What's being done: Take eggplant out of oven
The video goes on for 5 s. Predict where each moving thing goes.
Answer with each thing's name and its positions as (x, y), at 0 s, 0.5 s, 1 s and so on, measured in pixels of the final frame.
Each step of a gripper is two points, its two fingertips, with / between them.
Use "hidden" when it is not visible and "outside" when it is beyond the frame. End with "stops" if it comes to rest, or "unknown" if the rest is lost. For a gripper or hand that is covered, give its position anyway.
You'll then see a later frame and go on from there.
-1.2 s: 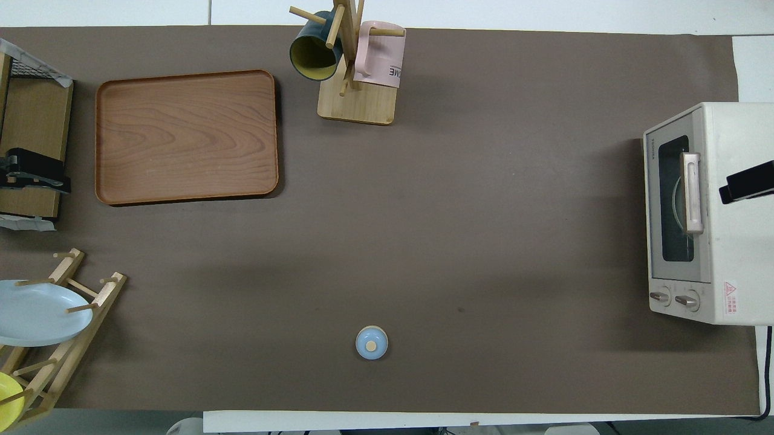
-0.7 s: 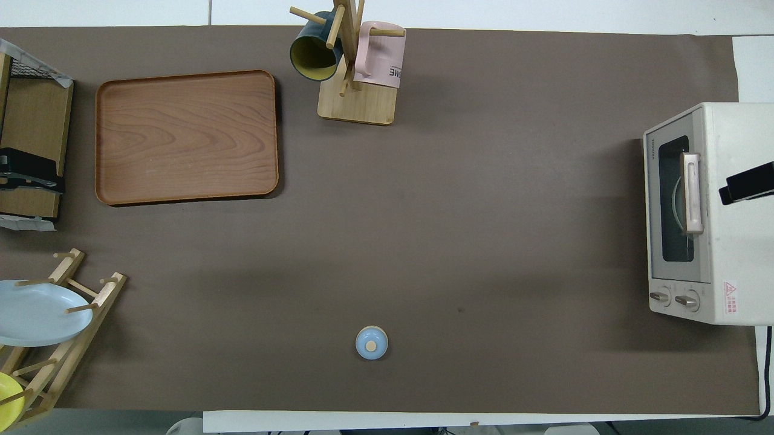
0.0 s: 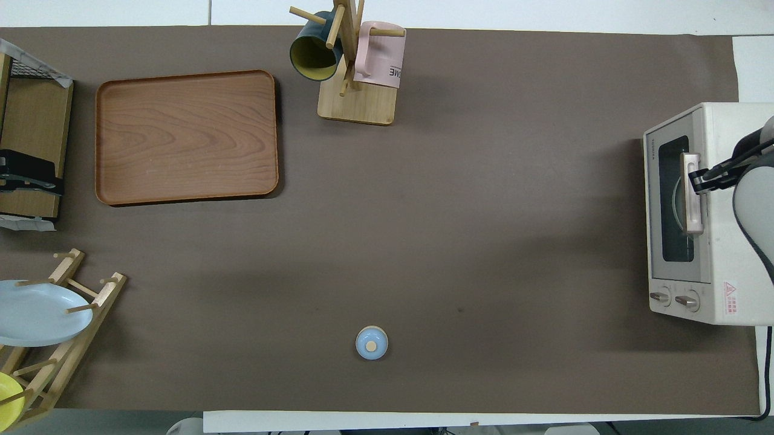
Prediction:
toaster oven door: (676, 198) (673, 198) (640, 199) (611, 204) stops
light green plate: (685, 209) (685, 209) hidden (685, 209) (685, 209) hidden hidden (515, 203) (395, 224) (385, 222) (385, 222)
dark purple eggplant: hidden hidden hidden hidden hidden hidden hidden (524, 196) (400, 219) (391, 219) (391, 219)
robot's left gripper: (55, 186)/outside (55, 187)/outside (54, 187)/outside (54, 187)/outside (54, 187)/outside (54, 187)/outside (54, 187)/outside (54, 187)/outside (54, 187)/outside (154, 204)/(89, 218) (374, 232)/(330, 252)
robot's right gripper: (700, 189)/(700, 189) (693, 193)/(692, 193) (611, 192)/(611, 193) (563, 192)/(562, 193) (585, 179)/(557, 184) (644, 202)/(616, 205) (620, 204)/(619, 204) (460, 215)/(458, 215) (341, 220)/(331, 219) (456, 159)/(434, 159) (555, 202)/(553, 202)

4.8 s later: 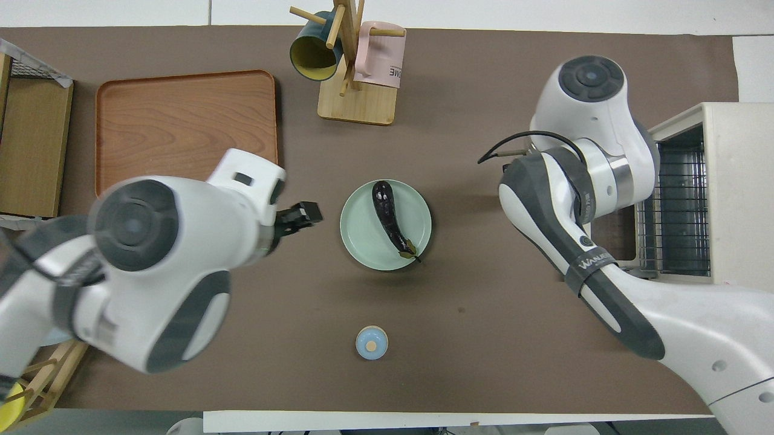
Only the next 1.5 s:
toaster oven door: (610, 205) (610, 205) (647, 200) (672, 198)
dark purple eggplant: (391, 219) (391, 219) (391, 219) (299, 180)
robot's left gripper: (308, 218)/(258, 239) (405, 234)/(367, 251) (398, 228)/(388, 233) (331, 198)/(321, 204)
robot's right gripper: (532, 188)/(531, 188) (564, 206)/(562, 207) (607, 197)/(605, 197) (716, 192)/(684, 199)

